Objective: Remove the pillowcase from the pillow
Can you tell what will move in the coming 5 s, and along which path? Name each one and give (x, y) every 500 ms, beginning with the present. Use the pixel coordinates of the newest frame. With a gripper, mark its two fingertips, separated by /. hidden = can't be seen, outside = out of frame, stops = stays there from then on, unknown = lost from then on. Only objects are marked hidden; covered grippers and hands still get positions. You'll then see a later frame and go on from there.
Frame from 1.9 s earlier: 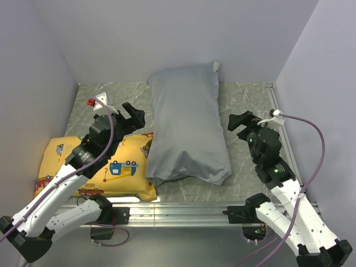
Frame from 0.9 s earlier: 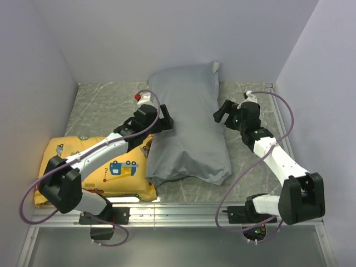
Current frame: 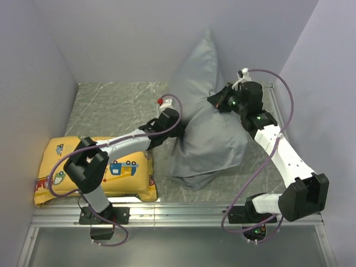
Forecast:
grey pillowcase: (206, 118) (199, 112) (191, 109) (190, 109) (189, 110) (190, 109) (193, 107) (194, 106) (195, 106) (192, 108) (178, 107)
robot's left gripper: (184, 129)/(184, 129) (174, 134)/(187, 131) (179, 132)/(196, 134) (190, 134)/(202, 137) (186, 118)/(186, 118) (189, 113)/(189, 113) (195, 105)/(195, 105) (196, 102)/(196, 102) (196, 101)/(196, 101) (184, 103)/(184, 103) (163, 101)/(163, 101)
robot's right gripper: (208, 99)/(208, 99) (192, 101)/(192, 101) (184, 99)/(184, 99) (178, 98)/(182, 99) (197, 93)/(209, 94) (214, 130)/(225, 129) (219, 135)/(230, 133) (214, 137)/(227, 135) (208, 138)/(221, 136) (228, 135)/(228, 135) (222, 132)/(225, 132)

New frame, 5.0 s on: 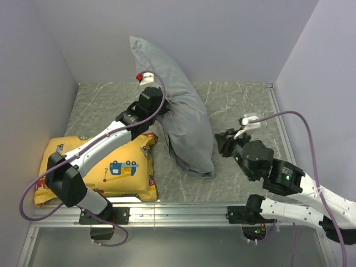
grey pillowcase: (177, 107) (181, 103) (180, 102) (177, 108) (183, 106) (186, 102) (186, 101) (186, 101) (188, 101) (185, 105) (180, 111)
robot's left gripper: (165, 101)/(165, 101) (178, 97)/(178, 97) (174, 100)/(176, 99) (163, 108)/(178, 106) (183, 106)/(193, 106) (188, 102)/(194, 102) (189, 102)/(195, 102) (188, 102)/(195, 102) (185, 100)/(190, 100) (176, 98)/(177, 97) (152, 116)/(152, 116)
robot's right gripper: (214, 134)/(219, 133) (184, 146)/(200, 140) (200, 139)/(200, 139) (209, 138)/(209, 138) (183, 154)/(191, 149) (179, 158)/(185, 156) (183, 161)/(189, 160) (186, 159)/(191, 158) (195, 157)/(195, 157) (213, 159)/(213, 159) (215, 153)/(215, 153)

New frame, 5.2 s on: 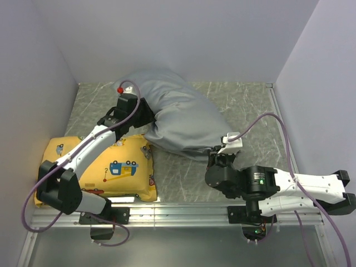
grey pillowcase: (177, 115) (173, 120) (165, 125) (166, 123) (168, 121) (169, 120) (169, 120) (168, 120) (167, 120) (165, 117) (164, 111)
robot's left gripper: (147, 120)/(156, 117) (137, 114)/(153, 111) (145, 117)/(161, 122) (171, 123)/(189, 136) (175, 112)/(178, 113) (176, 105)/(176, 105) (178, 108)/(179, 108) (177, 119)/(177, 120) (175, 123)/(175, 123) (174, 126)/(174, 126) (182, 130)/(182, 130)
robot's right gripper: (209, 149)/(209, 149) (199, 136)/(199, 136) (183, 124)/(183, 124) (183, 120)/(183, 120) (188, 121)/(188, 121) (194, 124)/(213, 121) (205, 119)/(216, 119) (215, 106)/(215, 106) (210, 99)/(210, 99) (200, 99)/(200, 99) (206, 97)/(209, 98)

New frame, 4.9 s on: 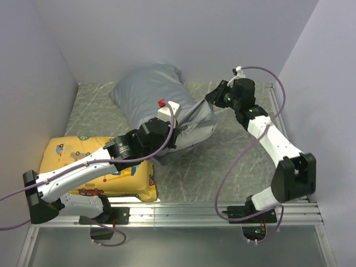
grey pillowcase: (162, 112) (166, 110) (166, 107) (166, 107) (166, 106) (170, 105) (173, 105) (171, 106) (168, 106) stops
white pillow: (165, 109) (169, 109) (169, 107) (169, 107) (171, 107) (179, 106) (183, 105) (183, 105) stops
robot's left gripper: (179, 131)/(179, 131) (194, 123)/(194, 123) (199, 115)/(199, 115) (199, 115)/(199, 115) (194, 115)/(194, 115) (168, 97)/(168, 97) (161, 116)/(170, 113) (174, 119)/(189, 119) (180, 148)/(189, 150) (169, 147)/(169, 147) (160, 142)/(161, 142)
robot's right gripper: (207, 96)/(209, 96) (226, 90)/(238, 95) (215, 121)/(227, 125) (210, 126)/(223, 132) (212, 125)/(212, 125) (228, 122)/(228, 122) (234, 121)/(234, 121) (236, 117)/(236, 117) (235, 112)/(235, 112) (239, 106)/(239, 106) (236, 108)/(236, 108)

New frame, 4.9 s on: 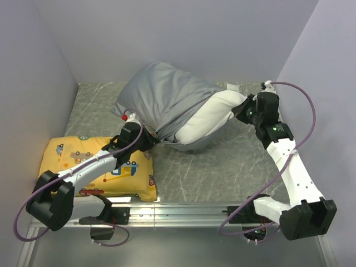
grey pillowcase: (169, 104) (169, 104) (167, 104) (166, 103) (168, 103) (175, 112) (176, 110) (177, 110) (177, 111) (175, 111) (166, 113)
white pillow: (180, 105) (182, 107) (182, 108) (180, 108) (182, 111) (187, 120) stops
robot's left gripper: (157, 141)/(157, 141) (171, 146)/(183, 146) (182, 157)/(192, 160) (166, 147)/(166, 147) (159, 133)/(159, 133) (178, 150)/(178, 150) (180, 144)/(181, 144) (170, 119)/(185, 118) (201, 104)/(217, 109) (196, 99)/(196, 99) (155, 86)/(155, 86)
robot's right gripper: (235, 109)/(235, 109) (239, 103)/(239, 103) (231, 101)/(231, 101) (236, 102)/(236, 102) (245, 113)/(246, 114) (229, 110)/(241, 115) (225, 134)/(236, 141) (225, 138)/(225, 138) (227, 138)/(227, 138) (229, 135)/(229, 135) (246, 126)/(246, 126)

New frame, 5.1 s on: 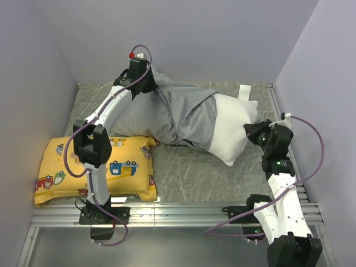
grey pillowcase: (164, 113) (172, 115) (175, 116) (175, 116) (176, 114) (179, 110) (176, 110) (165, 115) (168, 107) (176, 99) (177, 93)
white pillow: (186, 119) (192, 121) (193, 122) (192, 122) (192, 121) (195, 117) (191, 116) (178, 120) (182, 112) (188, 105) (190, 105)
robot's left gripper: (156, 87)/(156, 87) (152, 92)/(167, 88) (170, 137)/(186, 138) (176, 140)/(186, 141) (178, 132)/(178, 132) (178, 122)/(178, 122) (178, 118)/(178, 118) (159, 95)/(159, 95) (138, 77)/(139, 77) (145, 85)/(162, 82) (176, 116)/(190, 117)
robot's right gripper: (247, 126)/(247, 126) (250, 126)/(255, 130) (234, 118)/(246, 123) (228, 130)/(241, 133) (220, 139)/(235, 140) (211, 148)/(228, 145) (219, 152)/(225, 150) (236, 122)/(236, 122) (235, 105)/(235, 105) (233, 98)/(238, 99) (233, 99)/(247, 103)

